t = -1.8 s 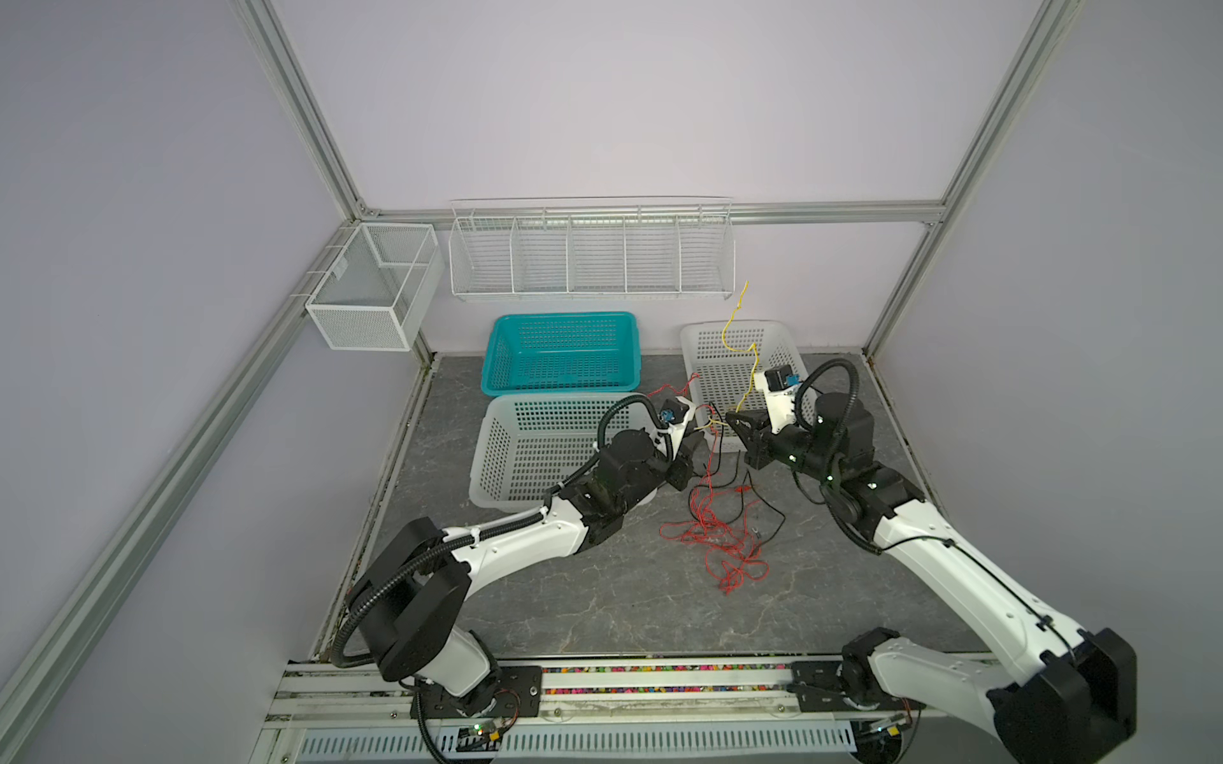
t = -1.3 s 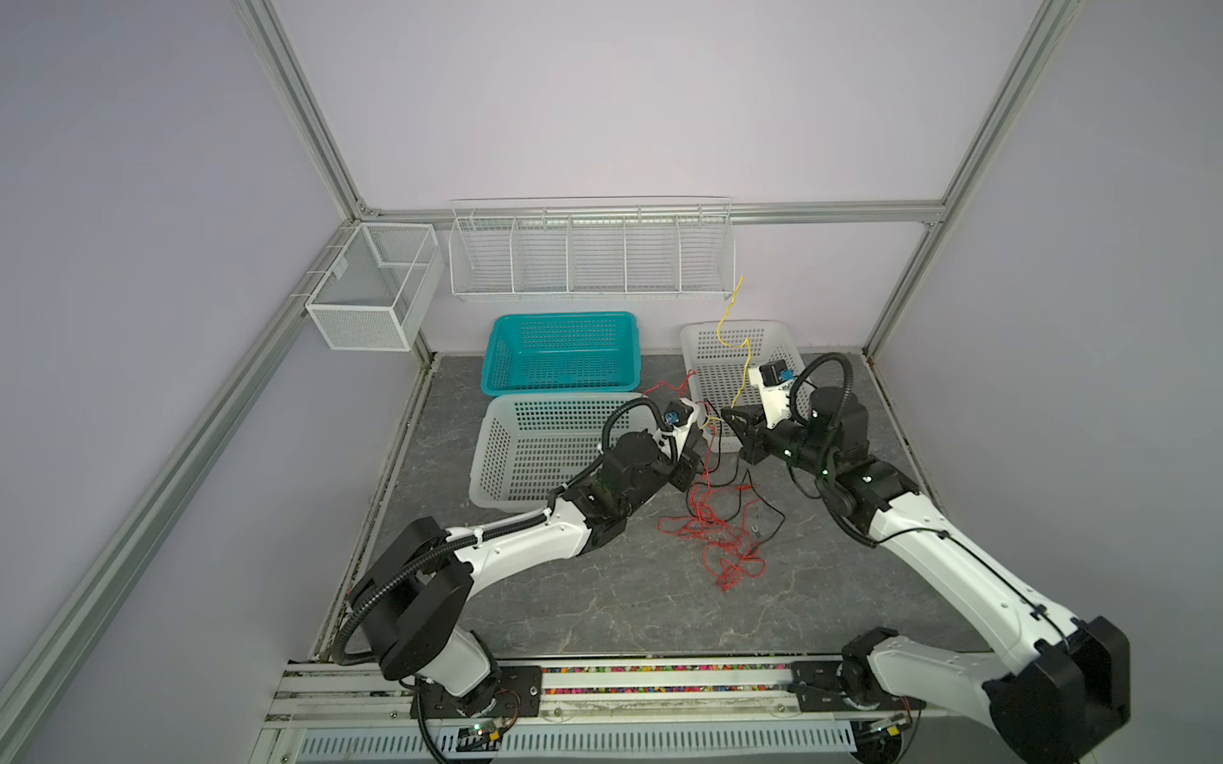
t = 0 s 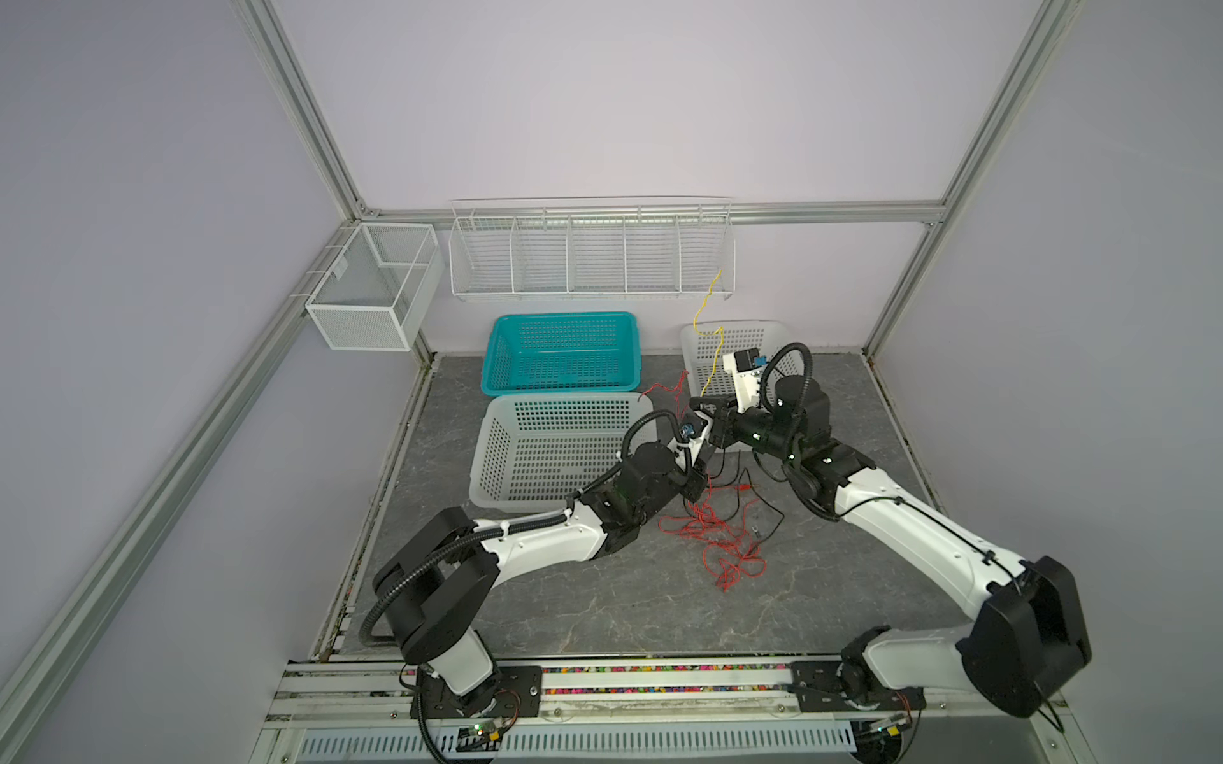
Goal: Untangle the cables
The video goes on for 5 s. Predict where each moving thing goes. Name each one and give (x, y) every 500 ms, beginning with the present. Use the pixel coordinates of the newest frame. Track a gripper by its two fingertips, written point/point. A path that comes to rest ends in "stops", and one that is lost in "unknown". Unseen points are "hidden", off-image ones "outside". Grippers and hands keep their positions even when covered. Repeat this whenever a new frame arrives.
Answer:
yellow cable: (713, 344) (714, 344) (707, 348) (707, 349) (710, 349) (694, 344) (686, 343) (697, 341) (694, 335) (661, 349) (672, 350)
red cable: (717, 521) (717, 521) (717, 521) (717, 521) (716, 522) (715, 526) (715, 526) (716, 527) (721, 529) (752, 532) (757, 538)
robot's left gripper: (704, 441)/(716, 449) (682, 429)/(705, 444) (685, 421)/(703, 431) (692, 415)/(698, 418) (683, 413)/(685, 414) (679, 413)/(681, 414) (677, 415)/(679, 416) (671, 406)/(673, 406) (668, 398)/(670, 399) (677, 425)/(679, 426) (672, 427)/(673, 428)
robot's right gripper: (690, 402)/(691, 401) (697, 403)/(698, 402) (689, 411)/(690, 410) (686, 413)/(687, 412) (694, 425)/(711, 420) (682, 474)/(715, 459) (672, 454)/(682, 449) (677, 457)/(678, 456) (679, 464)/(680, 463) (722, 450)/(724, 450) (721, 461)/(723, 460)

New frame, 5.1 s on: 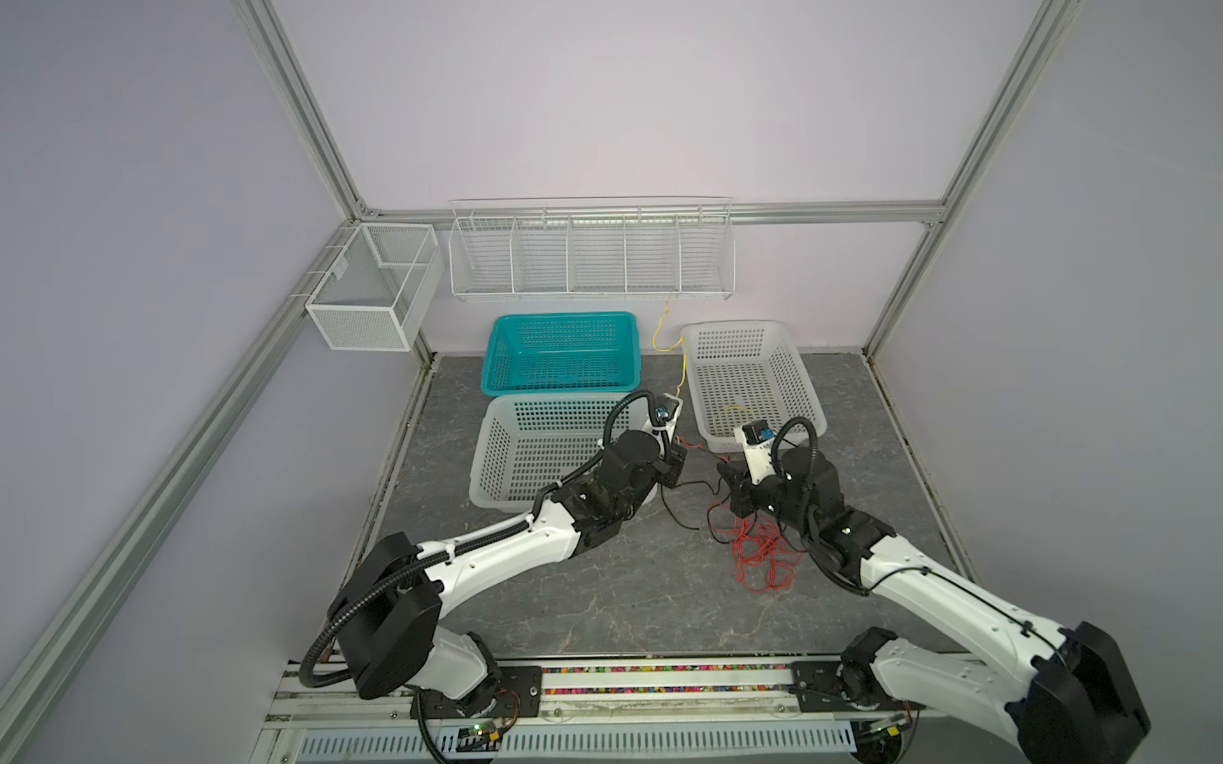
yellow cable: (675, 350) (684, 344) (668, 346) (684, 346) (690, 346) (673, 344) (647, 352) (633, 359) (627, 368) (603, 387) (617, 383)
red cable: (757, 539) (750, 539) (720, 527) stops
robot's right gripper: (720, 466)/(721, 465) (707, 472)/(708, 470) (691, 445)/(704, 436) (676, 441)/(686, 436) (666, 449)/(684, 441) (668, 439)/(689, 432) (676, 433)/(688, 428) (679, 433)/(681, 432) (692, 434)/(694, 434) (692, 436)/(694, 435) (713, 408)/(734, 401)

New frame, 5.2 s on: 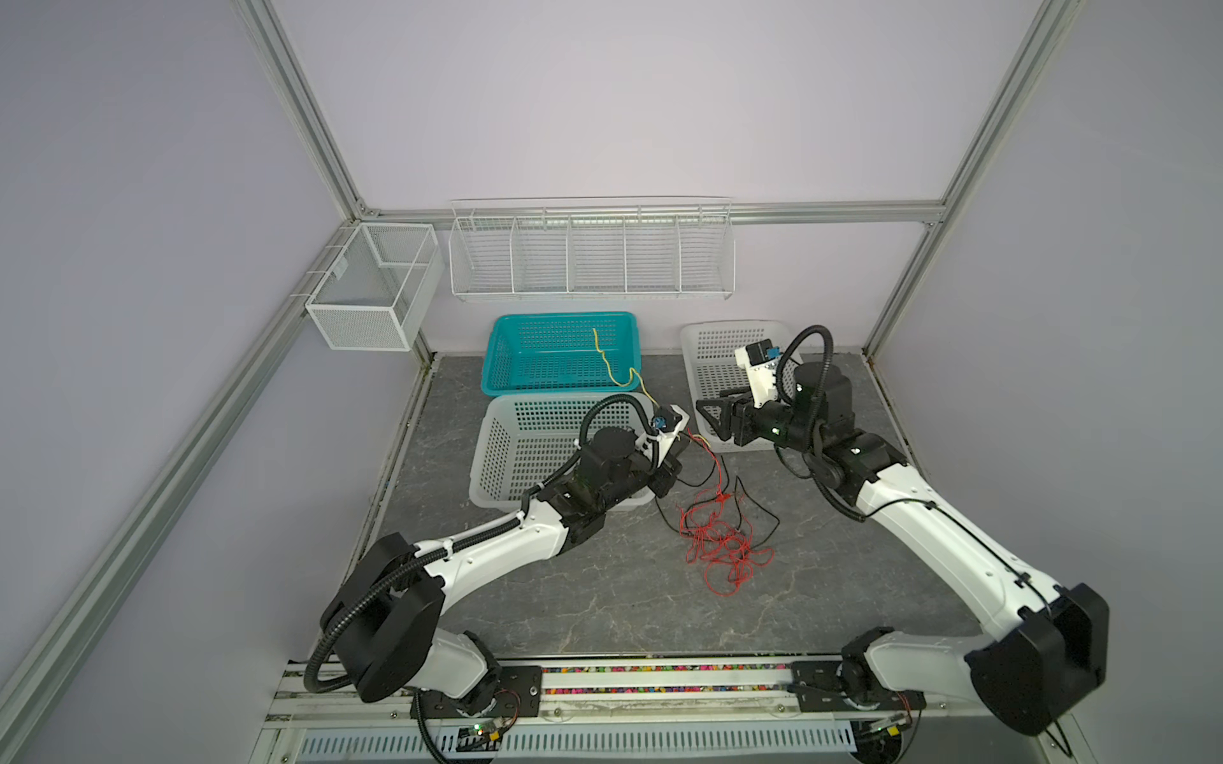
yellow cable: (631, 380) (642, 377) (654, 374) (663, 367) (671, 360) (679, 352) (673, 356) stops
robot's left gripper: (686, 441)/(688, 442) (696, 448)/(697, 449) (698, 448)/(699, 449) (666, 435)/(685, 452) (661, 429)/(680, 444) (675, 432)/(689, 443) stops
robot's right gripper: (696, 405)/(719, 395) (667, 418)/(686, 407) (667, 422)/(668, 421) (697, 409)/(698, 409) (697, 392)/(698, 392) (683, 389)/(683, 388) (670, 389)/(671, 389) (667, 399)/(668, 398) (674, 406)/(680, 404) (697, 440)/(716, 430) (684, 456)/(689, 453)

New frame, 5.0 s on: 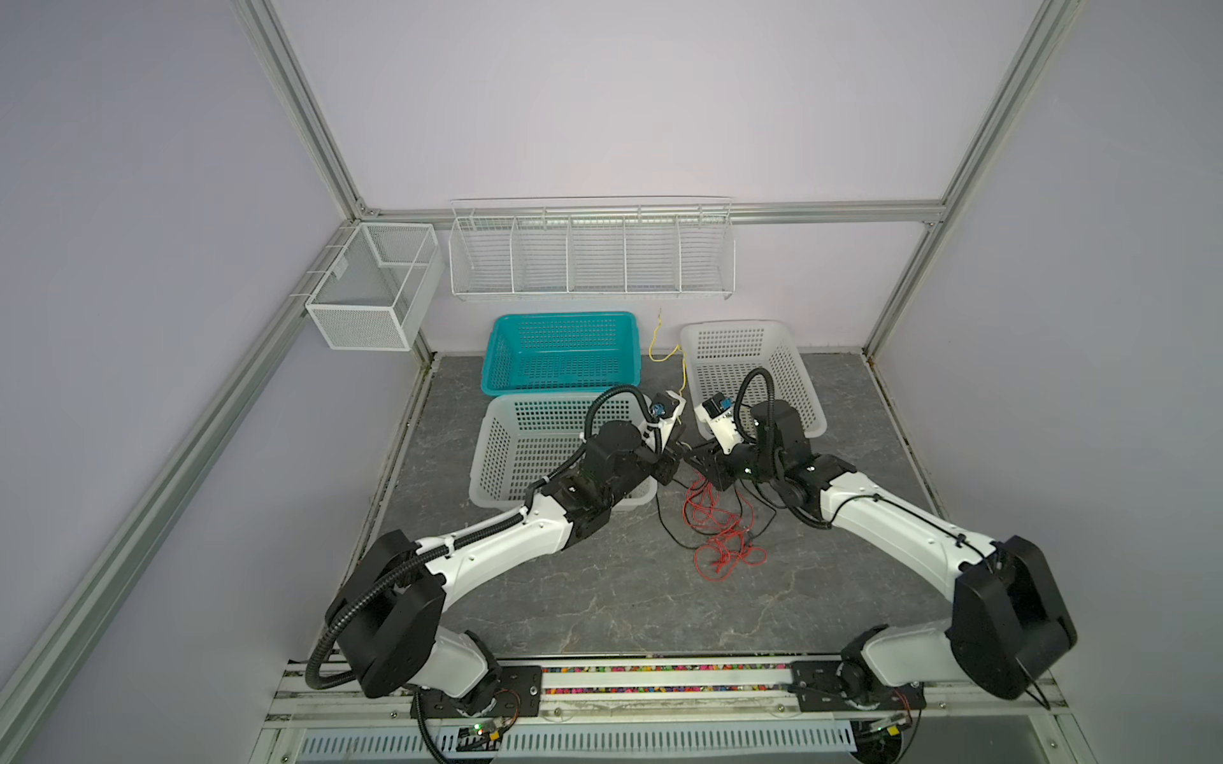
yellow cable: (671, 357) (682, 362) (672, 363) (659, 365) (694, 371) (731, 374) (735, 381) (733, 392) stops
robot's left gripper: (682, 426)/(683, 427) (667, 413)/(668, 414) (657, 408)/(659, 409) (648, 409)/(650, 410) (693, 385)/(695, 386) (717, 387)/(718, 388) (723, 378)/(724, 379) (712, 387)/(737, 399) (682, 375)/(712, 388) (626, 391)/(661, 400) (598, 399)/(635, 406)
robot's right gripper: (683, 457)/(690, 452) (687, 450)/(688, 449) (709, 457)/(712, 454) (718, 469)/(721, 467) (767, 455)/(800, 455) (794, 460)/(840, 467) (796, 466)/(843, 474) (782, 465)/(828, 472) (738, 467)/(781, 461) (683, 461)/(709, 444) (663, 459)/(686, 445)

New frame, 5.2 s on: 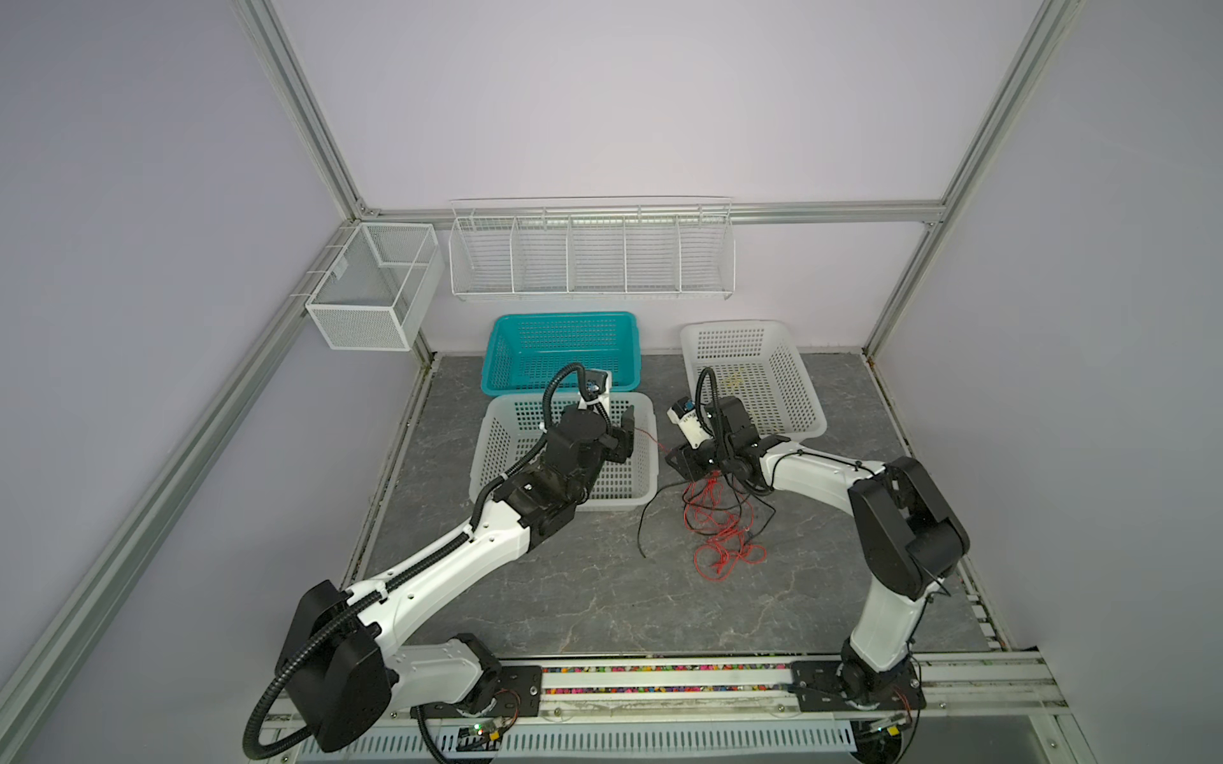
red cable: (717, 520) (707, 498) (704, 490) (708, 503) (702, 505) (699, 499) (698, 496) stops
robot's left gripper: (593, 403)/(631, 409) (591, 402)/(629, 409) (599, 406)/(636, 414) (652, 409)/(684, 419) (689, 406)/(690, 406) (690, 402)/(692, 402) (692, 403)/(694, 404) (699, 408)/(701, 409) (707, 417)/(709, 417) (701, 408)/(702, 409) (697, 412)/(699, 413)
robot's right gripper: (666, 460)/(680, 452) (672, 450)/(673, 449) (692, 418)/(694, 417) (684, 443)/(685, 442) (681, 440)/(685, 436) (709, 457)/(736, 443) (714, 476)/(734, 468) (696, 469)/(716, 463) (699, 461)/(716, 458) (716, 465)/(729, 465) (721, 472)/(734, 467)

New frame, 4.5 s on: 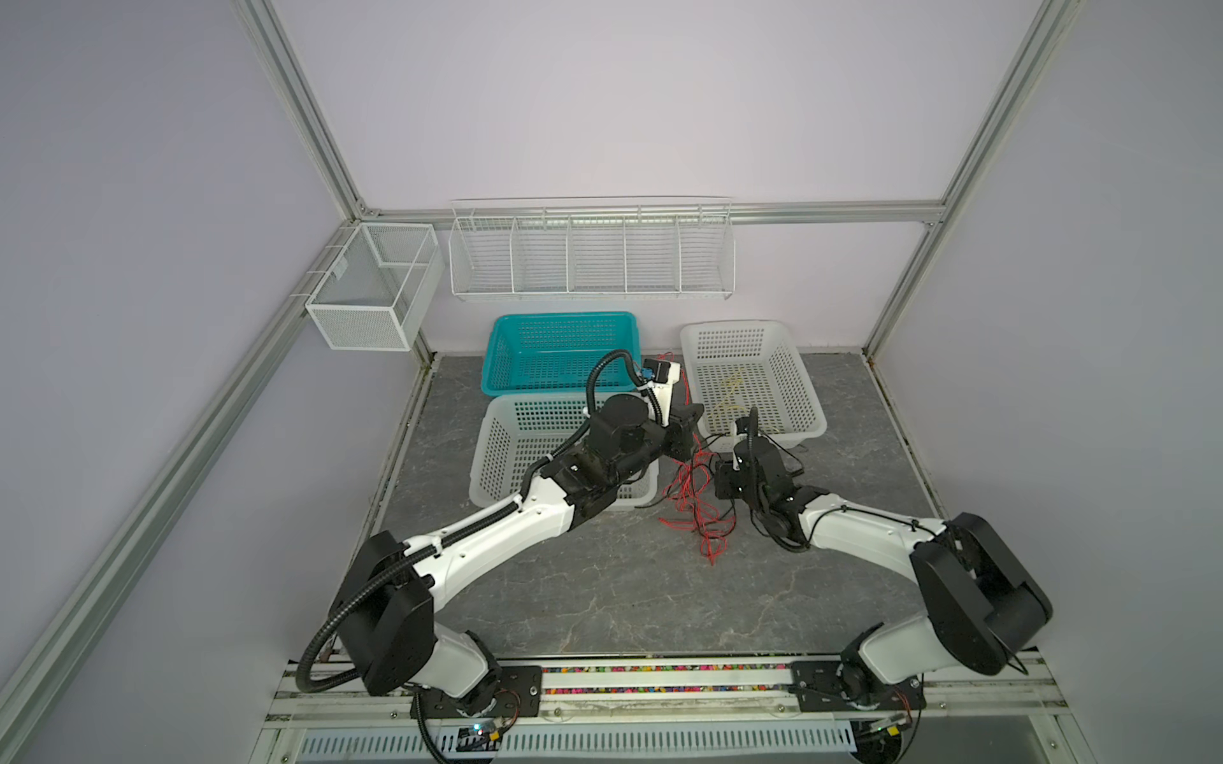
black cable: (703, 491) (702, 503) (698, 509) (698, 510) (703, 510) (699, 512) (699, 515) (701, 515) (702, 513) (704, 516) (715, 510)
robot's right gripper: (716, 465)/(729, 465) (721, 472)/(734, 467) (706, 468)/(719, 464) (688, 463)/(698, 459) (684, 460)/(694, 456) (702, 474)/(712, 467) (703, 473)/(712, 466) (696, 462)/(706, 455) (693, 456)/(703, 449) (700, 448)/(701, 447) (725, 455)/(727, 454)

